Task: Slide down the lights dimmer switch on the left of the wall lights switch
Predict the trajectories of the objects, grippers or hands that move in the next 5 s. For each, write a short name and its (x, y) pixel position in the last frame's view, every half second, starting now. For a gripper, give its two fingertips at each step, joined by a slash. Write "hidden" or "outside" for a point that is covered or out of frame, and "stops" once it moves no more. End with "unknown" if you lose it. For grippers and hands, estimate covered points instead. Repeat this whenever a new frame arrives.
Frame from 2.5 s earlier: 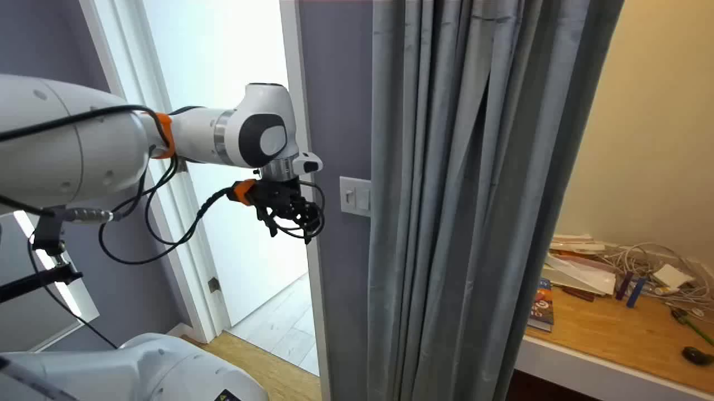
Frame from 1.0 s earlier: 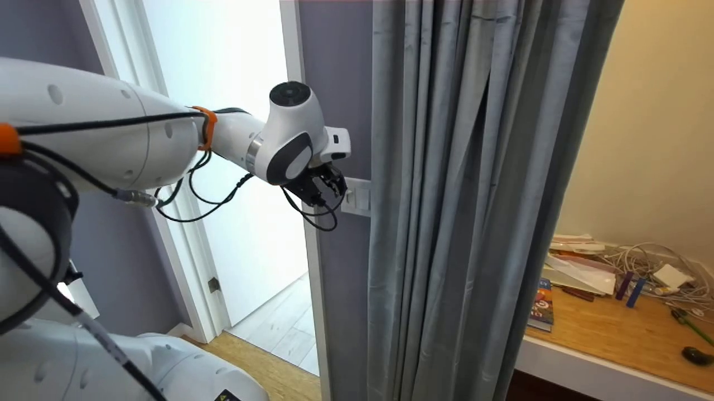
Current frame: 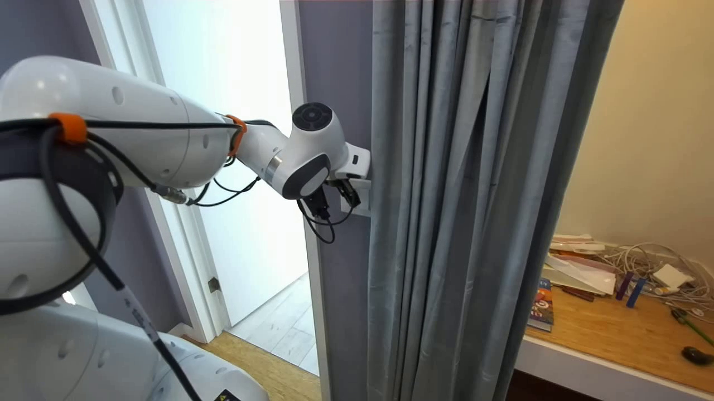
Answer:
robot gripper: (330, 204)/(355, 205) (334, 206)/(358, 211) (337, 208)/(358, 213) (342, 209)/(356, 214) stops

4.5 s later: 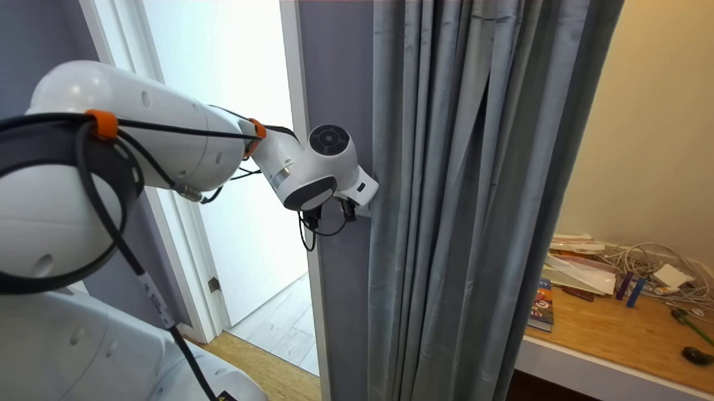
robot gripper: (346, 206)/(349, 207) (346, 206)/(349, 208) (347, 213)/(350, 214) (347, 215)/(350, 216) (345, 211)/(348, 212) (342, 207)/(345, 208) (341, 201)/(344, 203) (340, 197)/(344, 198) (340, 193)/(344, 195) stops

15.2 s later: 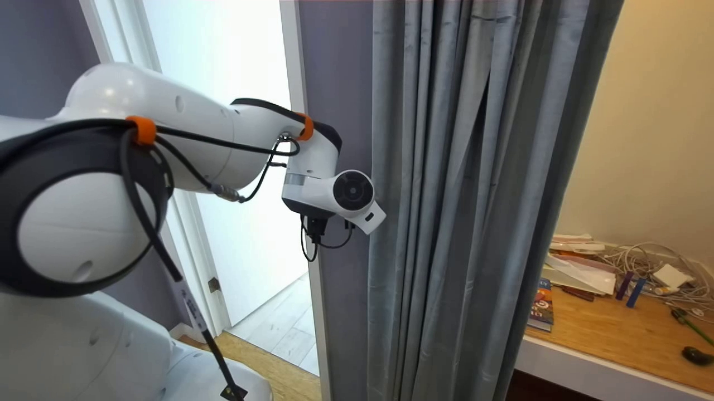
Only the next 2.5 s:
robot gripper: (348, 200)/(351, 202) (351, 208)/(355, 209) (345, 206)/(348, 207) (335, 202)/(339, 203) (325, 198)/(328, 199) (320, 198)/(324, 199)

